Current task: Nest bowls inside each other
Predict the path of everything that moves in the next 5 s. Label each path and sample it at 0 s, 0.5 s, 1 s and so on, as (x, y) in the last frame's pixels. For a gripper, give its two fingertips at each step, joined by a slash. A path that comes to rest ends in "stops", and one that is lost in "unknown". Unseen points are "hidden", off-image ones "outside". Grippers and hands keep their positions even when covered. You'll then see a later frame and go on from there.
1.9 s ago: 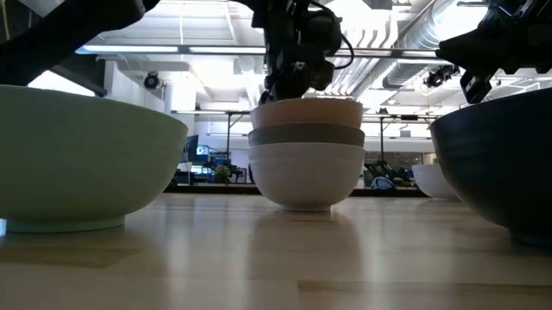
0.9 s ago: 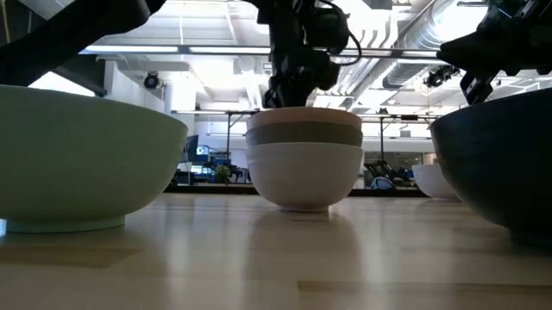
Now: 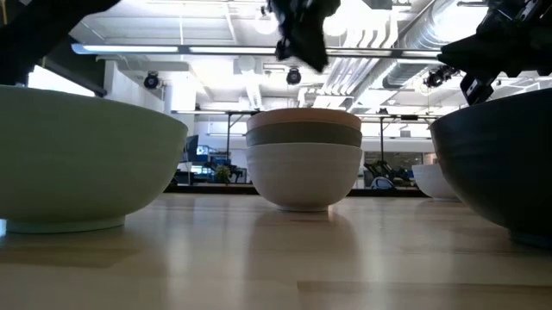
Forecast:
robot's left gripper: (321, 71)/(325, 65) (338, 19)/(341, 12) (338, 9)/(341, 1) (311, 18)/(315, 11) outside outside (168, 31)/(163, 19) (133, 57)/(125, 41) (112, 86)/(103, 71) (111, 118)/(104, 108) (109, 153)/(100, 145)
robot's right gripper: (440, 52)/(437, 58) (442, 51)/(439, 56) (443, 50)/(440, 55) (444, 44)/(441, 50) (445, 41)/(441, 46) (447, 31)/(444, 37) (449, 29)/(445, 35) (442, 33)/(439, 39) stops

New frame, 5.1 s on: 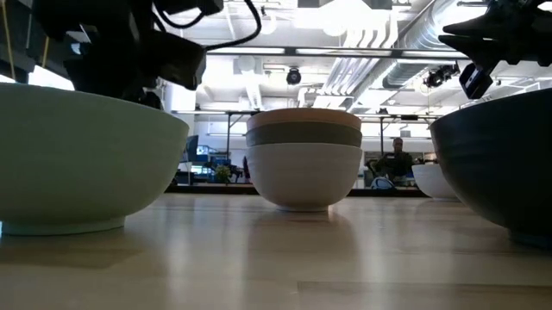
light green bowl: (69, 158) (53, 136) (121, 86) (200, 42) (256, 26) (294, 50) (301, 65) (298, 79) (296, 103) (297, 116) (297, 122)
robot's left gripper: (110, 160)/(101, 153) (103, 156)/(103, 156) (158, 118)/(158, 118) (209, 71)/(209, 71) (240, 58)/(240, 58) (280, 73)/(280, 73) (285, 78)/(285, 78) (283, 90)/(283, 90) (282, 111)/(282, 111) (283, 116)/(283, 116) (282, 128)/(282, 128)
robot's right gripper: (442, 32)/(439, 38) (442, 33)/(439, 39) (442, 33)/(439, 39) (439, 39)/(436, 44) (438, 41)/(435, 46) (438, 41)/(435, 47) (438, 42)/(436, 48) (438, 42)/(436, 48) (438, 42)/(436, 48) (438, 42)/(436, 48) (443, 46)/(440, 52)

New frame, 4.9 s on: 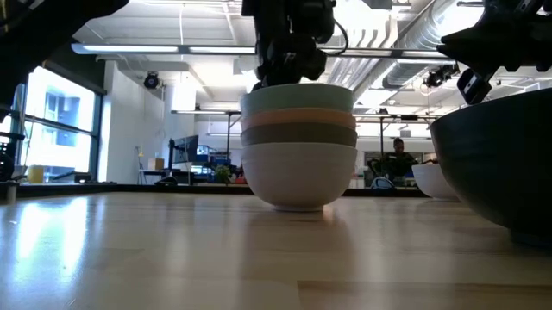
light green bowl: (297, 121) (297, 127) (297, 132) stops
robot's left gripper: (283, 125)/(283, 125) (284, 128)/(285, 127) (303, 102)/(307, 97) (307, 84)/(310, 76) (313, 72)/(317, 63) (315, 67)/(318, 57) (316, 33)/(319, 21) (313, 32)/(316, 19) (313, 20)/(316, 7) stops
robot's right gripper: (440, 43)/(437, 49) (452, 62)/(450, 68) (483, 76)/(481, 80) (496, 92)/(494, 96) (510, 110)/(508, 116) (506, 123)/(506, 128) (505, 139)/(506, 143) (503, 153)/(505, 155) (497, 161)/(498, 163) (493, 165)/(494, 166) (493, 165)/(493, 166)

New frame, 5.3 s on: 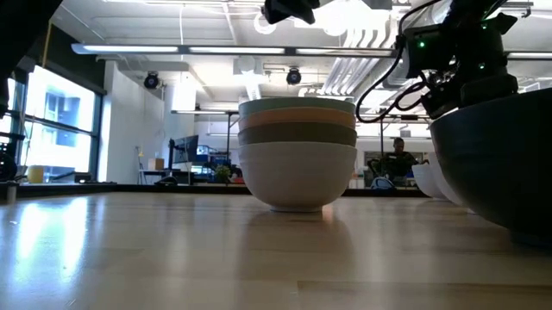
white bowl: (487, 179) (476, 159) (464, 129) (441, 85) (416, 45) (383, 31) (352, 36) (324, 33) (305, 43) (301, 60) (298, 75)
robot's left gripper: (312, 20)/(314, 7) (295, 28)/(296, 16) (263, 49)/(264, 42) (263, 50)/(263, 45) (212, 77)/(209, 74) (201, 15)/(202, 3) (195, 21)/(195, 6) (185, 16)/(185, 3) (178, 12)/outside (173, 8)/outside (173, 5)/outside
robot's right gripper: (492, 166)/(492, 166) (487, 153)/(487, 153) (467, 114)/(467, 114) (437, 70)/(437, 70) (422, 57)/(422, 57) (390, 45)/(390, 45) (364, 64)/(364, 64) (343, 50)/(343, 50) (318, 56)/(318, 56) (321, 61)/(321, 61) (319, 80)/(319, 80)

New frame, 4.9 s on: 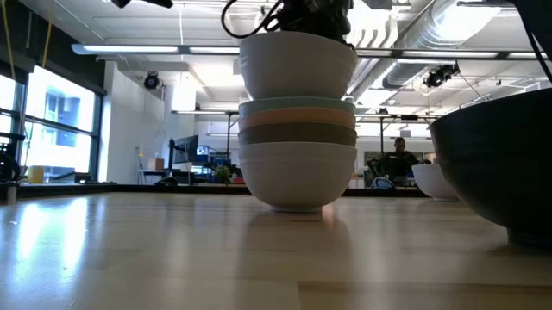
white bowl: (298, 72) (298, 88) (299, 109) (299, 117) stops
robot's left gripper: (173, 6)/outside (172, 5)/outside (172, 4)/outside (172, 4)/outside (172, 3)/outside outside outside (186, 0)/outside outside stops
robot's right gripper: (318, 79)/(318, 79) (320, 89)/(320, 89) (318, 104)/(318, 104) (316, 101)/(320, 106) (310, 86)/(318, 95) (323, 76)/(330, 81) (342, 88)/(350, 92) (387, 116)/(395, 117) (417, 141)/(426, 141) (415, 153)/(424, 153) (417, 161)/(426, 161)

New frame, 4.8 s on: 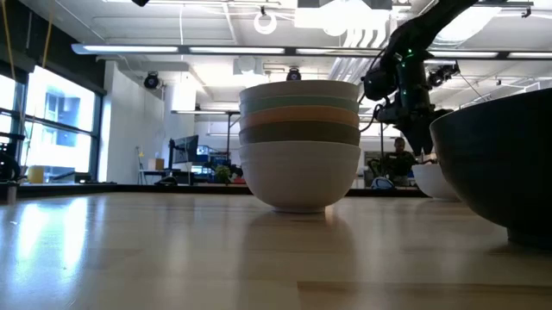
white bowl: (444, 182) (444, 182) (445, 182) (443, 177) (423, 159) (386, 119) (365, 91) (349, 76) (333, 61) (317, 46) (315, 52)
robot's left gripper: outside outside outside outside (207, 3)/outside (207, 17)/(210, 5) (207, 27)/(210, 17) (203, 36)/(206, 27) (175, 60)/(179, 55) (148, 55)/(154, 51) (149, 62)/(156, 59)
robot's right gripper: (416, 156)/(424, 155) (420, 169)/(429, 169) (428, 178)/(429, 178) (428, 170)/(428, 170) (409, 151)/(409, 151) (367, 107)/(367, 107) (351, 76)/(351, 76) (355, 52)/(355, 52) (317, 27)/(317, 27) (313, 19)/(313, 19) (312, 20)/(312, 20)

